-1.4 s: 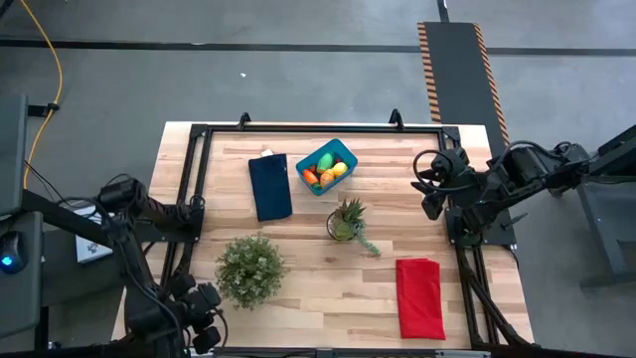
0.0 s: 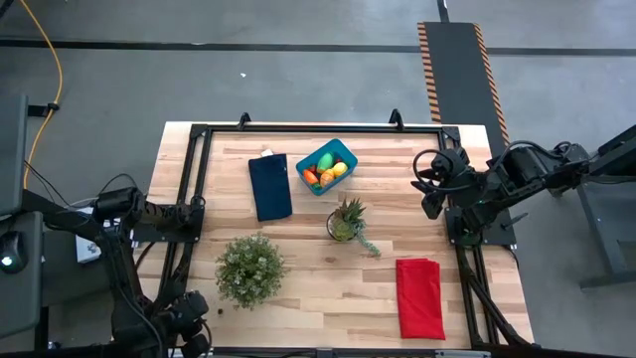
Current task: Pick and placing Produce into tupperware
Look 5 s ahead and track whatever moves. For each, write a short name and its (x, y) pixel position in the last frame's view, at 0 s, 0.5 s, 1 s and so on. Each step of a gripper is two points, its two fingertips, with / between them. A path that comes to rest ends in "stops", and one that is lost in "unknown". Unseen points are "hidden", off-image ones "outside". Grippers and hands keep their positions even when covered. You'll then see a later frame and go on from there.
robot's left gripper: (203, 315)/(206, 320) (204, 313)/(207, 318) (209, 317)/(211, 323) (210, 310)/(215, 321) (213, 309)/(217, 318) stops

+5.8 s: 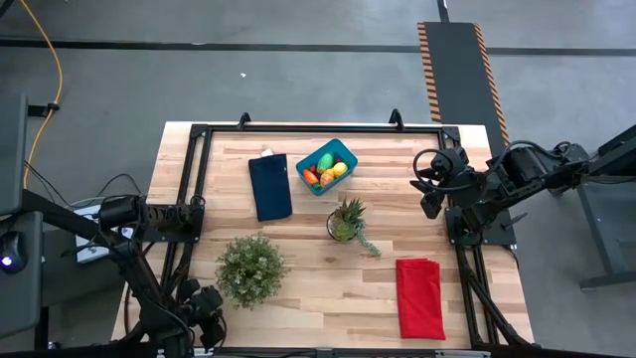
small dark berry: (220, 311) (220, 311) (220, 311) hidden hidden hidden hidden hidden hidden (206, 227) (210, 203)
robot's left gripper: (217, 307)/(221, 315) (219, 310)/(220, 313) (220, 314)/(221, 317) (217, 318)/(218, 321) (209, 315)/(210, 318) (202, 309)/(204, 313) (194, 299)/(196, 302) (187, 280)/(188, 283) (194, 255)/(195, 257) (209, 226)/(209, 229) (212, 208)/(212, 211)

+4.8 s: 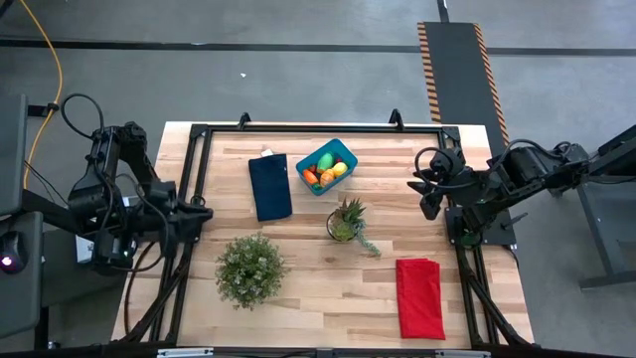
small dark berry: (211, 213) (209, 188) (207, 162) (206, 151) (206, 148) (206, 146) (218, 156) hidden (331, 290) (356, 310) (384, 319)
robot's left gripper: (212, 212)/(213, 215) (218, 185)/(219, 188) (212, 157)/(214, 159) (203, 142)/(205, 144) (206, 143)/(207, 144) (208, 145)/(209, 146) (219, 155)/(220, 157) (231, 166)/(233, 170) (264, 165)/(265, 168) (275, 173)/(275, 175) (275, 181)/(275, 182)
robot's right gripper: (408, 183)/(413, 175) (407, 183)/(412, 175) (406, 183)/(411, 175) (405, 182)/(411, 174) (404, 181)/(410, 173) (404, 181)/(410, 173) (404, 181)/(410, 173) (404, 181)/(409, 173) (404, 182)/(409, 174) (404, 184)/(409, 176) (393, 216)/(397, 207)

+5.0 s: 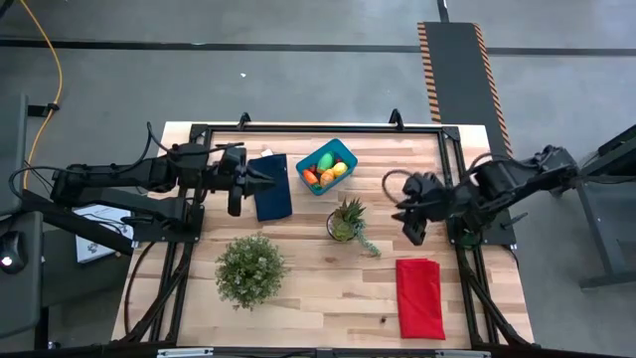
small dark berry: (384, 319) (380, 300) (378, 299) (376, 298) (375, 297) (375, 297) hidden hidden hidden hidden hidden
robot's left gripper: (275, 181)/(275, 182) (275, 189)/(274, 190) (270, 207)/(269, 208) (260, 208)/(260, 210) (251, 220)/(251, 222) (249, 228)/(249, 229) (248, 229)/(248, 231) (247, 233)/(247, 234) (246, 234)/(246, 235) (242, 237)/(242, 238) (241, 237)/(241, 238)
robot's right gripper: (393, 216)/(397, 207) (393, 234)/(396, 225) (393, 233)/(396, 224) (393, 233)/(396, 224) (393, 235)/(397, 226) (402, 268)/(406, 258) (390, 288)/(394, 279) (384, 297)/(391, 290) (381, 309)/(388, 303) (372, 303)/(380, 299) (370, 299)/(379, 295)

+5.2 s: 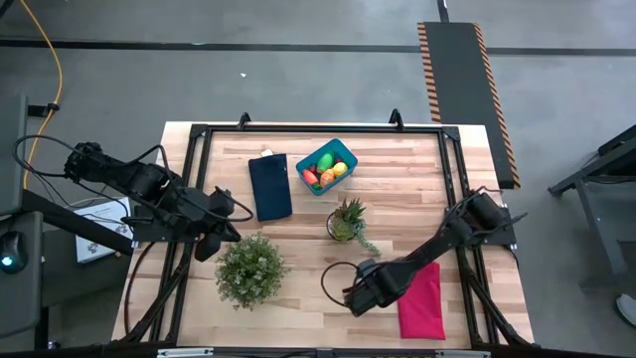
robot's right gripper: (370, 299)/(379, 295) (371, 299)/(380, 296) (372, 298)/(380, 294) (371, 298)/(379, 294) (371, 299)/(380, 296) (371, 300)/(380, 296) (373, 300)/(377, 298) (373, 299)/(376, 298) (373, 301)/(376, 300) (365, 299)/(368, 298) (348, 295)/(351, 292)

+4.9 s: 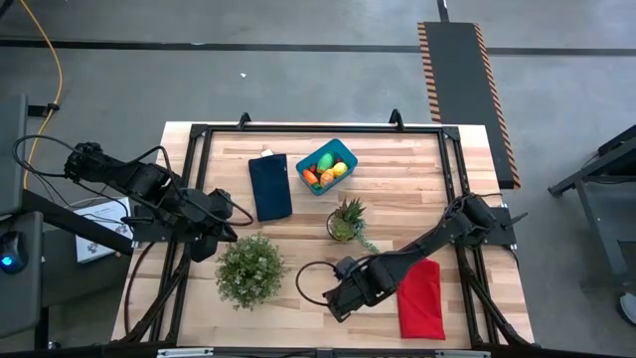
robot's left gripper: (237, 239)/(236, 240) (237, 238)/(237, 240) (239, 235)/(239, 236) (240, 233)/(240, 235) (242, 228)/(242, 229) (245, 221)/(245, 223) stops
robot's right gripper: (353, 297)/(355, 295) (331, 277)/(333, 275) (320, 245)/(323, 243) (319, 209)/(321, 207) (326, 173)/(328, 171) (333, 143)/(335, 141) (331, 140)/(333, 138) (330, 156)/(332, 154) (331, 152)/(333, 151) stops

